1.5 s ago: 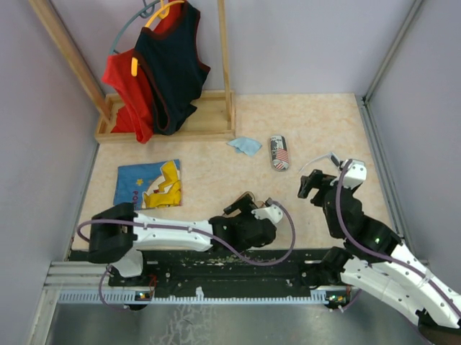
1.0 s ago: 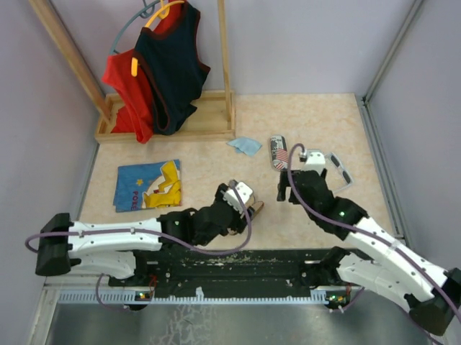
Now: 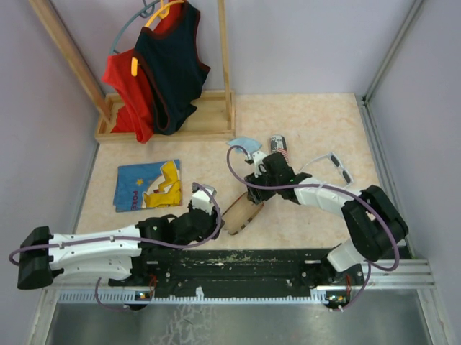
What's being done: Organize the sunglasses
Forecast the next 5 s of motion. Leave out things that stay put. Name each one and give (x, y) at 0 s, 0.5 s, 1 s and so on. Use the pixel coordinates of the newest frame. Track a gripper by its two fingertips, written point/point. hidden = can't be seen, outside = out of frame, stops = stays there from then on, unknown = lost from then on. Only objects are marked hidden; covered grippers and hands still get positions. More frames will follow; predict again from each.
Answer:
brown glasses case: (243, 213) (240, 204) (238, 196) (236, 188) (236, 187) (236, 184) stops
robot's left gripper: (212, 217)/(223, 222) (212, 216)/(223, 220) (205, 210)/(219, 215) (194, 203)/(208, 205) (189, 196)/(203, 197) (186, 195)/(200, 195) (185, 197)/(200, 197) stops
robot's right gripper: (248, 197)/(257, 191) (250, 195)/(252, 194) (251, 190)/(251, 190) (256, 179)/(256, 179) (255, 177)/(257, 177) (258, 181)/(261, 180) (251, 156)/(259, 154) (249, 157)/(258, 155) (246, 153)/(255, 151) (253, 153)/(253, 153) (256, 131)/(256, 131)

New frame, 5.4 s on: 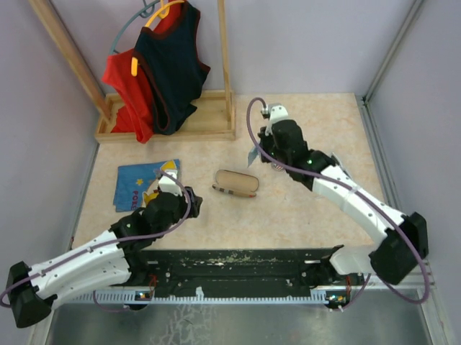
light blue cleaning cloth: (254, 155) (238, 203) (232, 222) (237, 221) (242, 221) stops
robot's left gripper: (185, 197)/(201, 198) (181, 187)/(197, 189) (181, 190)/(198, 192) (204, 203)/(222, 213) (210, 207)/(225, 214) (218, 227)/(232, 232) (225, 230)/(239, 233) (228, 231)/(241, 233) (228, 231)/(238, 231) (230, 228)/(234, 228) (230, 227)/(230, 227)
robot's right gripper: (259, 147)/(259, 147) (240, 200)/(240, 200) (240, 222)/(240, 222) (253, 219)/(253, 219) (258, 219)/(262, 219) (265, 221)/(269, 221) (266, 220)/(271, 220) (267, 222)/(272, 222) (267, 223)/(272, 223) (267, 223)/(272, 223) (261, 224)/(267, 224)

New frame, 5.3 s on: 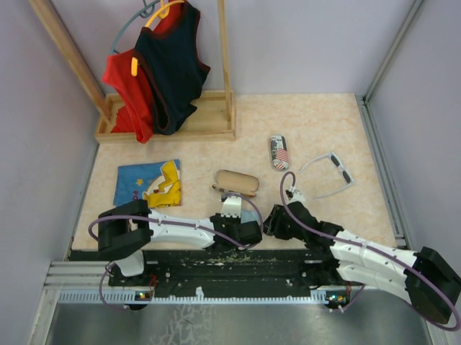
light blue cleaning cloth: (244, 221) (244, 221) (244, 221) (244, 221) (244, 221) (244, 222) (243, 222) (242, 227) (240, 236) (241, 232) (243, 226)
robot's left gripper: (231, 228)/(231, 228) (231, 231)/(231, 231) (231, 232)/(231, 232) (231, 232)/(231, 232) (231, 232)/(231, 232) (229, 232)/(229, 232) (229, 227)/(229, 227) (228, 226)/(228, 226) (225, 237)/(225, 237) (222, 226)/(222, 226) (224, 211)/(224, 211)
robot's right gripper: (260, 227)/(268, 228) (260, 227)/(267, 231) (256, 226)/(261, 230) (255, 225)/(259, 228) (258, 226)/(259, 226) (257, 219)/(257, 219) (260, 217)/(260, 217) (257, 218)/(257, 219) (257, 227)/(257, 227) (254, 226)/(255, 227) (257, 216)/(257, 216)

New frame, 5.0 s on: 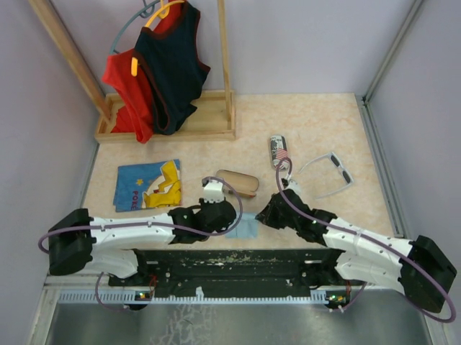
robot's left gripper: (224, 211)/(224, 211) (226, 207)/(226, 207) (226, 217)/(226, 217) (228, 223)/(228, 223) (229, 227)/(229, 227) (228, 229)/(228, 229) (216, 215)/(229, 218) (222, 213)/(231, 216) (222, 218)/(230, 220) (208, 206)/(217, 207) (203, 209)/(213, 209)
robot's right gripper: (257, 216)/(257, 216) (259, 209)/(259, 209) (258, 210)/(258, 211) (260, 221)/(261, 221) (262, 224)/(262, 224) (262, 228)/(263, 229) (266, 218)/(275, 219) (263, 219)/(272, 218) (263, 217)/(272, 216) (262, 191)/(271, 191) (257, 184)/(265, 185)

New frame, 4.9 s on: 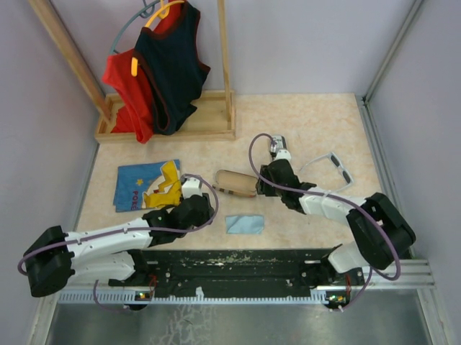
robot's left gripper: (203, 209)/(213, 209) (202, 209)/(212, 209) (202, 210)/(211, 210) (201, 209)/(211, 210) (206, 210)/(216, 211) (219, 215)/(230, 217) (224, 218)/(235, 220) stops
robot's right gripper: (257, 185)/(266, 185) (254, 180)/(262, 180) (254, 179)/(262, 179) (254, 176)/(262, 176) (261, 173)/(271, 172) (270, 201)/(280, 200) (271, 205)/(281, 204) (271, 206)/(281, 205) (271, 209)/(281, 208) stops

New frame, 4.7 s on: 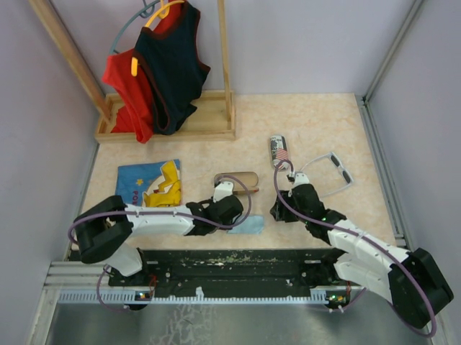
light blue cleaning cloth: (245, 224) (246, 224) (246, 225) (246, 226) (245, 227) (245, 227) (245, 227) (244, 228) (243, 230) (243, 227) (243, 213)
robot's left gripper: (224, 218)/(231, 219) (226, 218)/(233, 220) (230, 219)/(230, 219) (229, 221)/(229, 221) (228, 222)/(228, 222) (228, 222)/(228, 222) (228, 223)/(228, 223) (228, 223)/(228, 223) (227, 224)/(227, 224) (229, 220)/(229, 220) (230, 206)/(230, 206)
robot's right gripper: (271, 210)/(281, 210) (271, 210)/(281, 209) (272, 212)/(282, 211) (259, 218)/(271, 216) (256, 217)/(267, 216) (253, 218)/(263, 216) (252, 219)/(260, 217) (254, 218)/(258, 217) (256, 220)/(256, 220) (257, 214)/(258, 214) (259, 202)/(259, 202)

